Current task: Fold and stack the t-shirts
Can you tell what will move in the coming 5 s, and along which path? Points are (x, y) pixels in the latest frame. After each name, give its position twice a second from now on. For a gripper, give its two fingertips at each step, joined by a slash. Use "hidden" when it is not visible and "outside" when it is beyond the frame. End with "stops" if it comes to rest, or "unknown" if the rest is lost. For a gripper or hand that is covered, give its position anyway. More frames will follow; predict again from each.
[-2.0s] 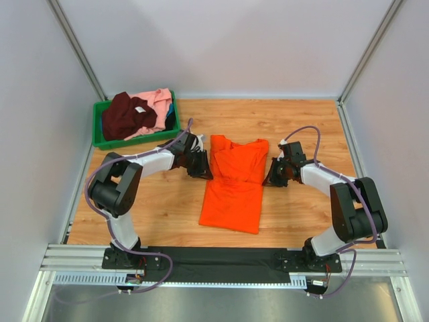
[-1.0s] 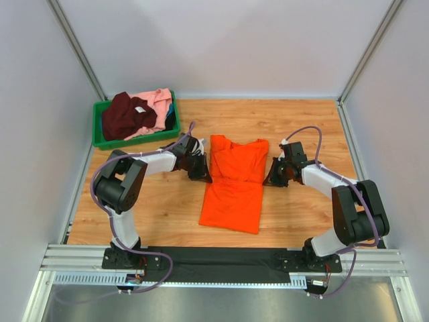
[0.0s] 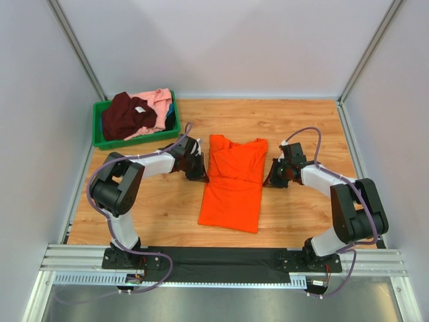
orange t-shirt: (233, 184) (233, 184) (233, 184) (233, 184) (233, 184) (233, 185) (233, 186) (232, 186) (232, 184) (232, 179) (232, 169)
robot's left gripper: (208, 181)/(208, 181) (206, 180)/(208, 180) (200, 194)/(206, 194) (196, 219)/(202, 218) (198, 221)/(204, 220) (202, 222)/(202, 222) (201, 226)/(201, 226) (201, 226)/(201, 226) (200, 221)/(200, 221) (200, 209)/(200, 209) (203, 178)/(203, 178)
robot's right gripper: (264, 185)/(264, 185) (262, 181)/(269, 184) (255, 217)/(267, 222) (251, 227)/(259, 231) (253, 230)/(257, 232) (257, 228)/(257, 228) (255, 231)/(261, 233) (255, 234)/(258, 235) (258, 228)/(258, 228) (261, 214)/(261, 214) (265, 184)/(265, 184)

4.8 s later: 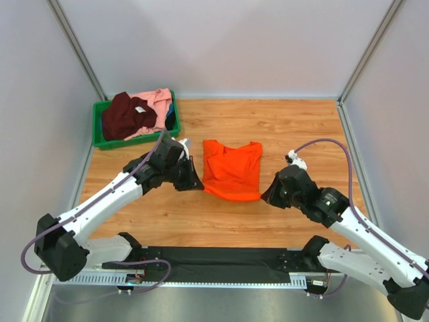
orange t-shirt: (232, 172) (233, 165) (232, 161) (231, 157) (230, 152) (229, 149) (229, 149) (229, 149) (229, 148) (230, 148) (228, 154)
robot's left gripper: (203, 187)/(203, 187) (205, 153)/(205, 153) (209, 139)/(209, 139) (212, 130)/(212, 130) (215, 123)/(216, 123) (212, 125)/(217, 123) (222, 128)/(226, 126) (219, 123)/(223, 120) (204, 133)/(209, 131) (200, 153)/(206, 152) (201, 165)/(201, 165)
robot's right gripper: (263, 196)/(263, 196) (268, 159)/(268, 159) (265, 144)/(265, 144) (261, 139)/(261, 139) (263, 134)/(263, 135) (258, 138)/(268, 141) (257, 143)/(265, 146) (262, 144)/(266, 147) (254, 154)/(262, 159) (245, 166)/(250, 169) (249, 174)/(249, 174)

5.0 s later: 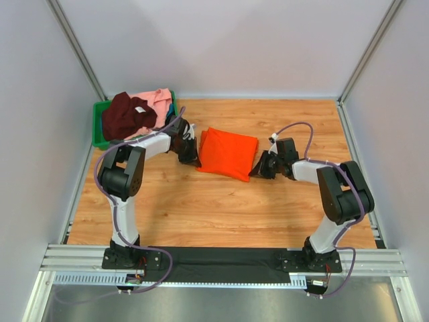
robot's left gripper: (201, 166)/(201, 166) (195, 170)/(201, 169) (200, 154)/(205, 153) (202, 157)/(202, 157) (200, 156)/(202, 155) (204, 133)/(207, 132) (205, 137)/(208, 135) (205, 137)/(208, 136) (203, 127)/(206, 126) (192, 136)/(195, 135) (188, 146)/(192, 146)
robot's right gripper: (250, 174)/(250, 174) (251, 168)/(259, 171) (251, 149)/(259, 152) (255, 147)/(255, 147) (254, 145)/(256, 146) (250, 143)/(257, 146) (249, 138)/(256, 141) (250, 142)/(253, 143) (249, 137)/(257, 141) (248, 148)/(258, 151) (248, 155)/(251, 157)

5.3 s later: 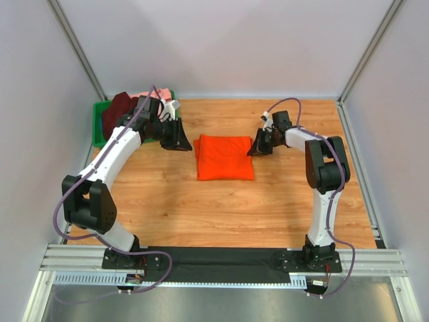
orange t-shirt: (225, 158) (249, 147) (274, 136) (297, 126) (310, 120) (314, 119) (314, 119) stops
robot's left gripper: (188, 149)/(192, 148) (191, 156)/(194, 155) (202, 161)/(205, 161) (203, 159)/(206, 159) (204, 159)/(206, 159) (203, 159)/(205, 159) (204, 159)/(207, 158) (204, 158)/(207, 158) (204, 158)/(207, 157) (197, 135)/(202, 135) (178, 147)/(193, 150)
robot's right gripper: (249, 154)/(249, 154) (268, 143)/(268, 143) (300, 132)/(300, 132) (322, 118)/(322, 118) (335, 119)/(335, 119) (331, 110)/(343, 114) (322, 108)/(324, 109) (294, 124)/(294, 125) (290, 130)/(291, 130) (289, 102)/(294, 105) (270, 157)/(291, 160)

